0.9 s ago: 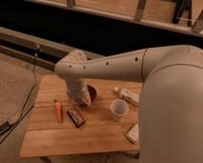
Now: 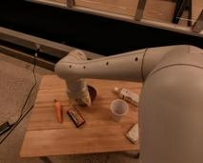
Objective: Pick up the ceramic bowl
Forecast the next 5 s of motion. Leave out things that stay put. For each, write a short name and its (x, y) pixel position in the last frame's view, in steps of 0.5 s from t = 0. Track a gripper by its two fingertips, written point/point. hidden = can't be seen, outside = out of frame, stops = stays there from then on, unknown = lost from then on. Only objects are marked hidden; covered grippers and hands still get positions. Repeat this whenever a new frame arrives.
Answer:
robot's right gripper: (70, 108)/(90, 105) (70, 108)/(90, 105) (70, 108)/(90, 105) (70, 108)/(90, 105) (71, 107)/(90, 105) (70, 103)/(88, 98) (69, 105)/(84, 96) (69, 107)/(82, 96) (71, 108)/(83, 97) (75, 105)/(79, 101) (76, 103)/(77, 102)

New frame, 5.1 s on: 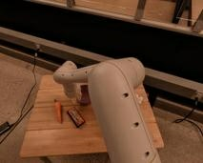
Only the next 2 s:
dark purple ceramic bowl: (86, 95) (84, 93) (82, 91) (81, 89) (80, 88)
robot's right gripper: (76, 103)/(77, 102) (74, 102)/(75, 101) (72, 100)/(73, 99) (70, 96)/(71, 95) (70, 96)/(70, 95)

